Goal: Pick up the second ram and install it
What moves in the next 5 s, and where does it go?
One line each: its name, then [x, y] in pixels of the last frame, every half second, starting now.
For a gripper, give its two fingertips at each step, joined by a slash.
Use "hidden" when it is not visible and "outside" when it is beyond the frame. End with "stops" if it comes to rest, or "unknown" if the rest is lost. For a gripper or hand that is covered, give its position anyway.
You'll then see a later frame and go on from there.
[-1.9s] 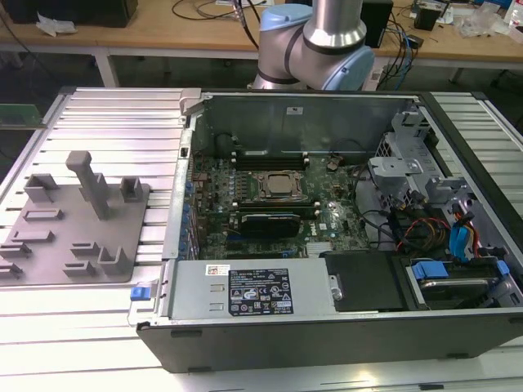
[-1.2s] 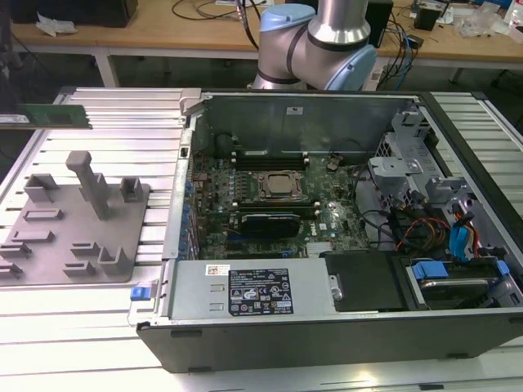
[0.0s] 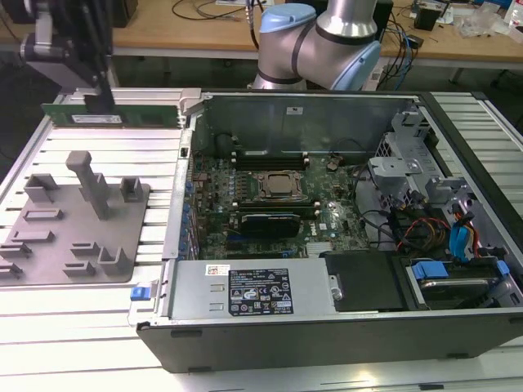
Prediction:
green RAM stick: [112, 116] [151, 116] [184, 116] [209, 115] [234, 114] [259, 113] [284, 112] [284, 115] [283, 118] [283, 121] [282, 126]
gripper: [105, 125]/[105, 125] [143, 125]/[143, 125] [176, 125]/[176, 125] [201, 125]/[201, 125] [220, 122]/[220, 122] [258, 120]/[258, 120] [276, 118]/[276, 118] [277, 119]/[277, 119] [276, 120]/[276, 120] [275, 123]/[275, 123] [274, 132]/[274, 132]

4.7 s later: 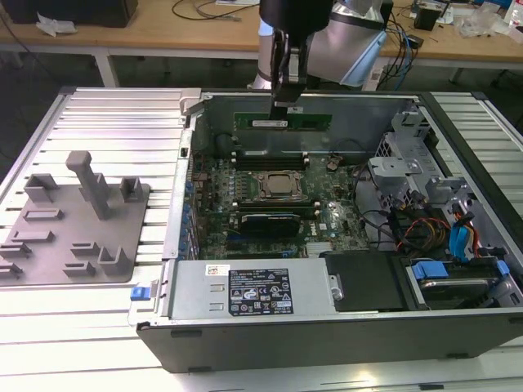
green RAM stick: [283, 122] [282, 129] [280, 136] [279, 144] [278, 151] [278, 153] [278, 154] [278, 157] [278, 161] [278, 165] [278, 169]
gripper: [275, 125]/[275, 125] [274, 136]/[274, 136] [273, 145]/[273, 145] [272, 151]/[272, 151] [271, 157]/[271, 157] [271, 159]/[271, 159] [271, 159]/[271, 159] [271, 160]/[271, 160] [271, 163]/[271, 163] [271, 168]/[271, 168] [272, 172]/[272, 172]

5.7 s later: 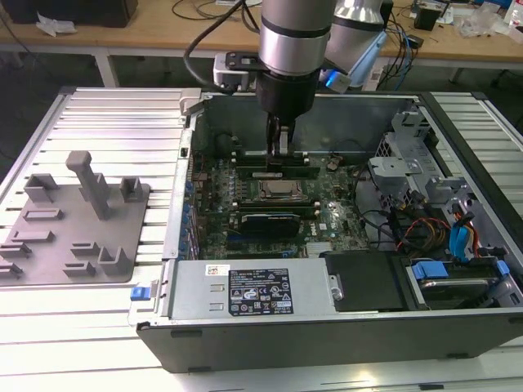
green RAM stick: [278, 173] [277, 177] [277, 180] [278, 184] [278, 187] [278, 191] [279, 195] [279, 197] stops
gripper: [271, 177]/[271, 177] [270, 181]/[270, 181] [270, 184]/[270, 184] [270, 188]/[270, 188] [271, 192]/[271, 192] [273, 195]/[273, 195] [272, 199]/[272, 199] [272, 201]/[272, 201] stops

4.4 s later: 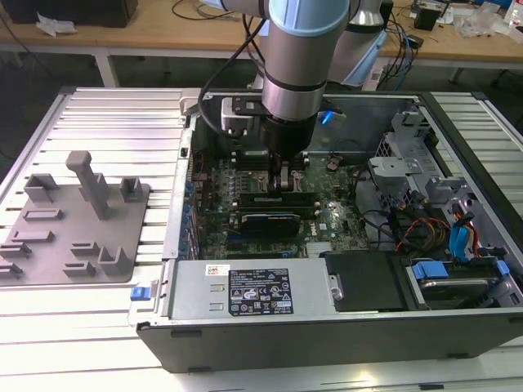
gripper: [272, 203]/[272, 203] [271, 203]/[271, 203] [271, 204]/[271, 204] [270, 205]/[270, 205] [270, 206]/[270, 206] [270, 208]/[270, 208] [270, 208]/[270, 208] [270, 201]/[271, 205] [272, 191]/[272, 194] [274, 190]/[274, 193] [282, 190]/[283, 193]

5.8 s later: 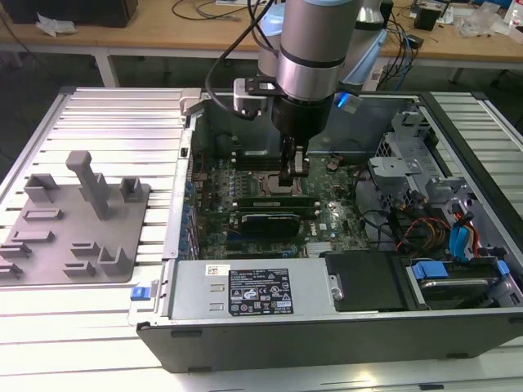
gripper: [283, 191]/[283, 191] [283, 191]/[283, 191] [283, 191]/[283, 191] [298, 191]/[298, 191] [309, 191]/[309, 191] [309, 192]/[309, 192] [309, 192]/[309, 192] [309, 192]/[309, 192] [309, 193]/[309, 193] [311, 195]/[311, 195] [310, 198]/[310, 198]

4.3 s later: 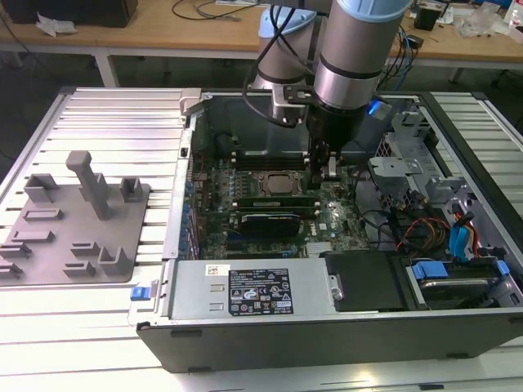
gripper: [310, 194]/[310, 194] [311, 196]/[311, 196] [311, 199]/[311, 199] [311, 201]/[311, 201] [310, 203]/[310, 203] [310, 204]/[310, 204] [310, 204]/[310, 204] [312, 195]/[312, 195] [308, 195]/[308, 195] [287, 195]/[287, 195] [269, 195]/[269, 195]

